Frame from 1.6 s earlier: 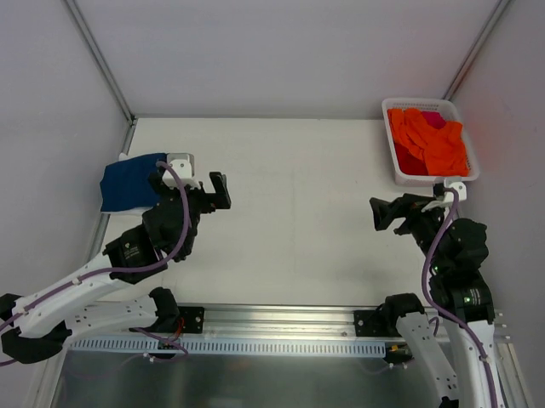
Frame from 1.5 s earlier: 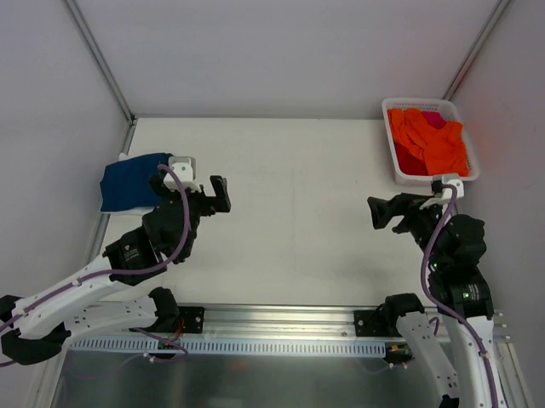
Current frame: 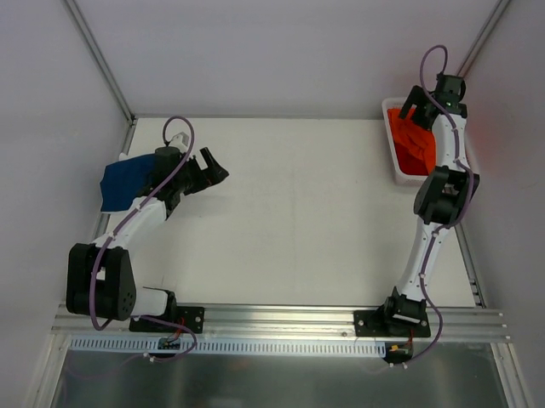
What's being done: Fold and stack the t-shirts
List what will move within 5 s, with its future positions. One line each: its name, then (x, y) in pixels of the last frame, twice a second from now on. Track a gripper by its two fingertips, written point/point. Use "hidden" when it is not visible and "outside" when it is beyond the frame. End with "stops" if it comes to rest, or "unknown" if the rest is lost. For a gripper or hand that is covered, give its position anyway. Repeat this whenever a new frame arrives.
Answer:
orange t-shirt: (431, 141) (431, 141) (410, 132) (312, 110) (306, 209) (329, 228) (329, 224) (329, 224) (329, 224) (325, 221) (290, 187)
robot's left gripper: (204, 181)/(227, 172) (205, 181)/(227, 172) (206, 182)/(228, 173) (218, 185)/(239, 179) (211, 195)/(233, 188) (212, 202)/(235, 197) (223, 221)/(247, 217) (221, 224)/(245, 220) (217, 226)/(241, 222) (217, 227)/(241, 223) (220, 230)/(243, 225)
robot's right gripper: (401, 117)/(425, 128) (397, 131)/(406, 135) (392, 122)/(392, 122) (346, 59)/(346, 59) (347, 184)/(351, 185) (334, 214)/(363, 214) (299, 249)/(323, 244) (269, 242)/(292, 234) (280, 243)/(293, 238) (289, 229)/(289, 229) (284, 103)/(284, 103)

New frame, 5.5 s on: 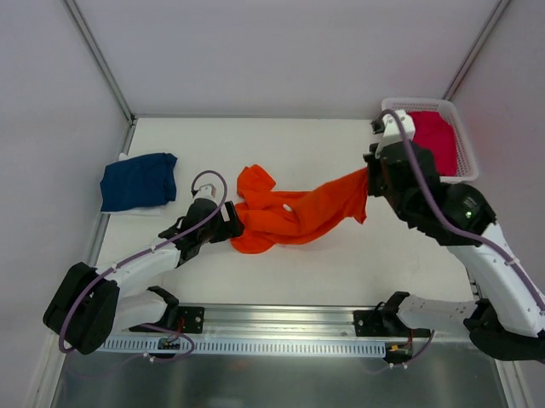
orange t-shirt: (295, 211) (305, 225) (305, 225) (305, 225) (305, 225) (305, 226) (321, 216) (333, 238) (335, 252) (349, 243) (385, 218)
robot's left gripper: (220, 230)/(243, 225) (218, 227)/(242, 221) (208, 220)/(233, 213) (205, 227)/(231, 220) (205, 229)/(230, 223) (207, 229)/(232, 222) (217, 227)/(242, 222) (236, 213)/(259, 208) (246, 204)/(269, 200) (264, 202)/(287, 200) (266, 214)/(288, 212)
robot's right gripper: (373, 166)/(373, 166) (344, 210)/(378, 206) (269, 184)/(294, 175) (244, 188)/(266, 180) (241, 191)/(254, 187) (261, 188)/(261, 188) (340, 145)/(340, 145) (391, 204)/(391, 204) (393, 273)/(393, 273) (408, 197)/(408, 197) (404, 113)/(404, 113)

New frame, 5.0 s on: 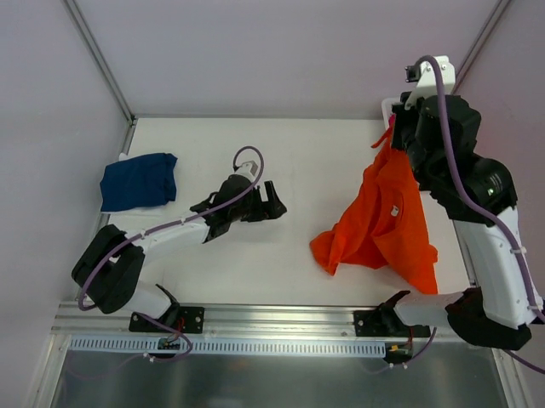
orange t-shirt: (386, 218) (368, 186) (362, 174) (364, 172) (366, 176) (366, 178) (365, 179) (365, 179) (365, 180) (361, 186) (323, 176)
robot's left gripper: (264, 211)/(286, 209) (300, 240)/(322, 244) (327, 224)/(352, 232) (314, 198)/(341, 208) (295, 194)/(320, 200) (294, 210)/(319, 216) (300, 214)/(325, 220) (302, 221)/(326, 227) (314, 220)/(315, 220) (289, 191)/(290, 191) (222, 127)/(223, 127)
robot's right gripper: (404, 115)/(404, 115) (421, 57)/(421, 57) (395, 91)/(395, 91) (403, 94)/(403, 94) (402, 98)/(402, 98) (403, 99)/(403, 99) (397, 100)/(397, 100) (396, 102)/(396, 102) (397, 103)/(397, 103) (400, 116)/(400, 116) (426, 113)/(426, 113)

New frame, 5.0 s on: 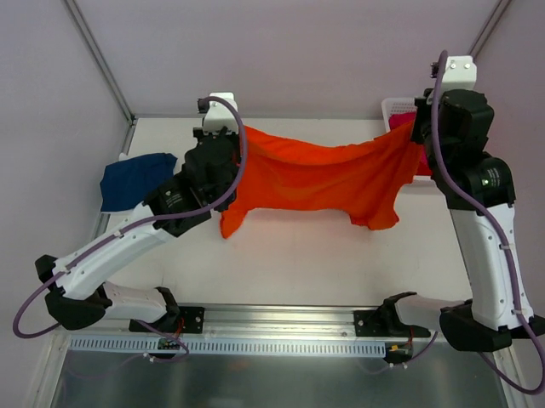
orange t-shirt: (323, 176) (326, 158) (354, 194) (306, 197) (291, 183) (317, 169) (357, 191) (304, 220) (302, 218) stops
robot's left gripper: (222, 127)/(223, 127) (167, 113)/(168, 113) (183, 118)/(185, 118) (160, 113)/(162, 113) (207, 158)/(208, 158) (195, 129)/(196, 129) (172, 152)/(173, 152) (205, 150)/(207, 151) (200, 176)/(224, 175) (209, 156)/(226, 154) (215, 179)/(227, 179)
robot's right gripper: (427, 113)/(427, 113) (490, 85)/(490, 85) (541, 122)/(541, 122) (393, 103)/(393, 103) (380, 112)/(380, 112) (428, 90)/(428, 90) (515, 121)/(515, 121) (434, 128)/(434, 128) (360, 141)/(383, 142) (368, 136)/(399, 138) (340, 136)/(366, 138)

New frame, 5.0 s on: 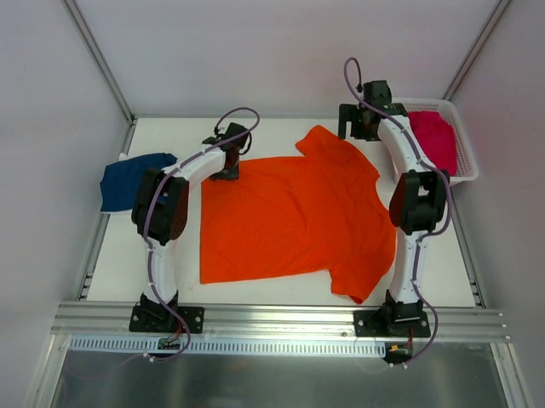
robot's left gripper: (216, 178)/(228, 178) (210, 177)/(220, 176) (191, 177)/(206, 174) (196, 170)/(220, 163) (202, 167)/(222, 161) (201, 167)/(221, 161) (202, 167)/(222, 161) (202, 167)/(221, 161) (205, 168)/(224, 162) (198, 167)/(219, 159) (201, 174)/(223, 167)
robot's right gripper: (341, 138)/(367, 139) (331, 136)/(354, 139) (329, 138)/(350, 143) (327, 139)/(347, 145) (326, 139)/(346, 144) (333, 138)/(355, 142) (339, 140)/(363, 142) (331, 143)/(353, 146) (328, 146)/(349, 151) (328, 129)/(353, 129) (345, 111)/(374, 111)

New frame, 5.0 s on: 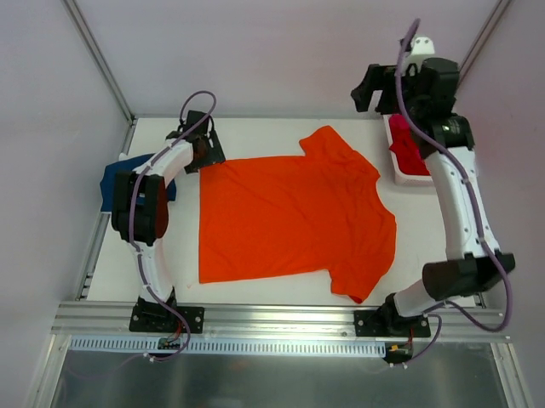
robot's left gripper: (199, 170)/(221, 162) (208, 170)/(232, 165) (202, 163)/(224, 155) (202, 172)/(224, 165) (209, 170)/(222, 165) (214, 168)/(216, 167) (209, 167)/(210, 167) (205, 166)/(207, 166) (191, 167)/(213, 161) (190, 167)/(211, 161) (202, 164)/(204, 164)
robot's right gripper: (353, 94)/(384, 92) (327, 154)/(353, 154) (329, 146)/(354, 147) (330, 143)/(353, 146) (333, 143)/(335, 144) (337, 148)/(338, 148) (346, 142)/(347, 142) (345, 136)/(356, 137) (333, 137)/(348, 139) (330, 139)/(339, 140) (334, 144)/(334, 144)

